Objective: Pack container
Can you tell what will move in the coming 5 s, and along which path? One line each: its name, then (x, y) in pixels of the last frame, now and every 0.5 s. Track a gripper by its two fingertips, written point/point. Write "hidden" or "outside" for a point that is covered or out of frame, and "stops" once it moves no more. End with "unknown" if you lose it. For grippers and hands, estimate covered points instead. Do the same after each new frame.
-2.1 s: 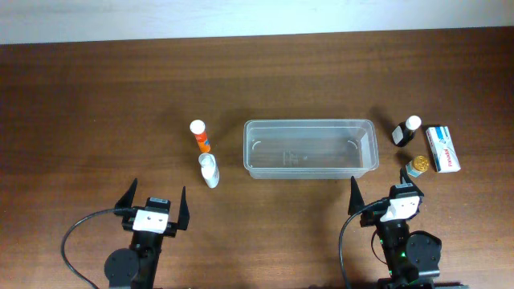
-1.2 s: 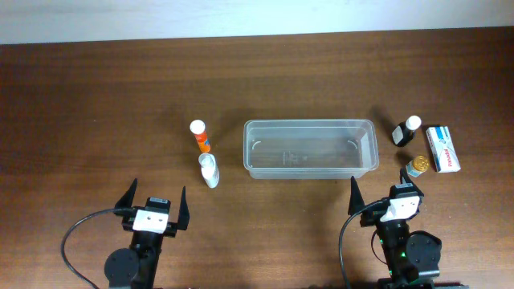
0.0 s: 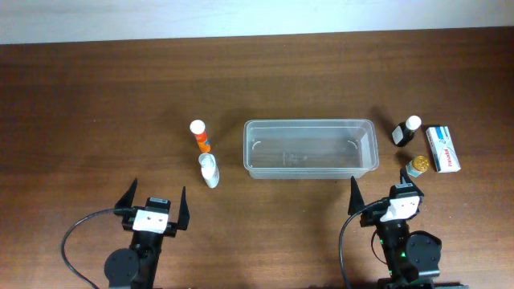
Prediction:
dark bottle with white cap: (406, 131) (406, 131) (406, 131) (406, 131) (406, 131) (406, 131) (406, 131) (406, 131) (407, 133) (413, 105) (390, 111)
robot's right gripper: (354, 178)/(395, 172) (354, 178)/(395, 172) (361, 171)/(405, 162) (426, 89)/(488, 85) (421, 95)/(465, 97) (399, 115)/(435, 113) (391, 134)/(422, 132) (400, 131)/(414, 130) (403, 134)/(411, 133) (411, 105)/(419, 105) (381, 111)/(392, 111)

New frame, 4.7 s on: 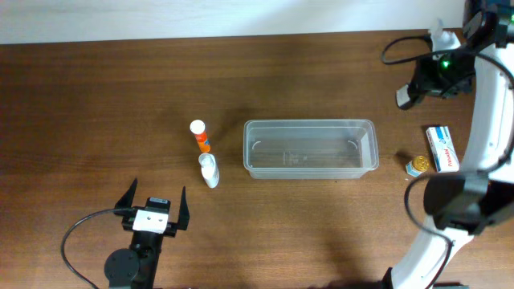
dark bottle with white cap: (410, 92) (376, 125) (352, 140) (343, 143) stops
robot's right gripper: (407, 91)/(417, 91) (364, 129)/(374, 129) (348, 137)/(357, 137) (346, 137)/(357, 138) (345, 137)/(355, 138) (340, 135)/(350, 135) (338, 127)/(352, 127) (424, 122)/(446, 129) (439, 136)/(462, 148) (436, 129)/(461, 141) (432, 138)/(459, 149)

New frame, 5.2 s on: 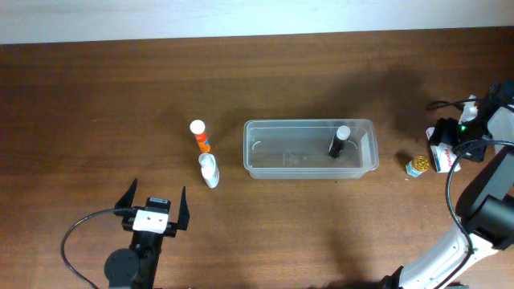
white medicine box: (443, 149) (441, 149) (441, 149) (403, 115) (361, 103) (326, 151) (322, 154) (318, 157) stops
robot's right gripper: (430, 142)/(458, 154) (425, 150)/(446, 157) (432, 152)/(444, 157) (437, 112)/(449, 118) (338, 112)/(351, 104) (308, 148)/(316, 137) (304, 136)/(313, 124) (302, 127)/(314, 117) (373, 117)/(395, 116) (434, 141)/(454, 155) (417, 154)/(433, 170)

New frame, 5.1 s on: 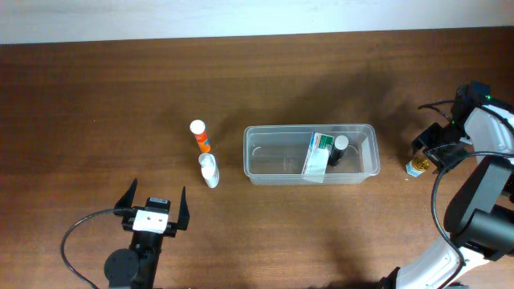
small jar with gold lid: (417, 166) (416, 166) (417, 168) (418, 166) (417, 164) (415, 161) (414, 161) (413, 161) (414, 161) (417, 151) (382, 137)
robot's right gripper: (415, 153)/(431, 169) (405, 155)/(421, 170) (408, 164)/(420, 174) (414, 160)/(423, 167) (416, 159)/(422, 164) (416, 153)/(425, 161) (411, 147)/(425, 158) (406, 154)/(419, 165) (408, 155)/(417, 161) (416, 145)/(426, 153) (374, 127)/(386, 131)

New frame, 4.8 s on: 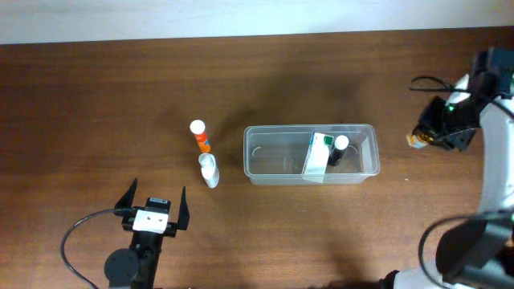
small jar with gold lid: (418, 138) (341, 136) (302, 147) (291, 153) (291, 155) (291, 159) (295, 160) (301, 158) (303, 158) stops
robot's right gripper: (413, 132)/(424, 139) (334, 131)/(346, 133) (286, 148)/(298, 147) (284, 152)/(295, 151) (285, 151)/(296, 150) (283, 155)/(296, 154) (290, 156)/(302, 154) (295, 156)/(308, 154) (298, 158)/(312, 156) (303, 160)/(317, 156) (309, 160)/(325, 156)

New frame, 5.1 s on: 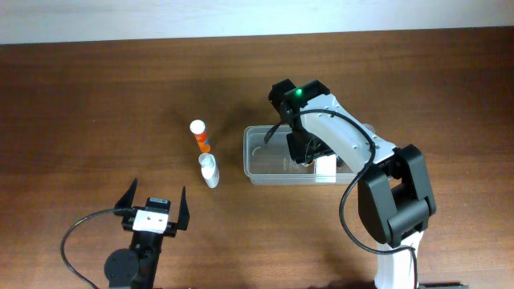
robot's left gripper: (138, 180)/(182, 187) (138, 180)/(182, 187) (138, 180)/(182, 187) (138, 180)/(182, 187) (143, 170)/(190, 184) (149, 147)/(195, 168) (173, 155)/(210, 158) (178, 164)/(216, 159) (186, 166)/(223, 164) (191, 167)/(227, 166) (195, 165)/(218, 165)
robot's right gripper: (309, 160)/(326, 156) (304, 132)/(333, 129) (434, 109)/(474, 132) (439, 113)/(476, 139) stops

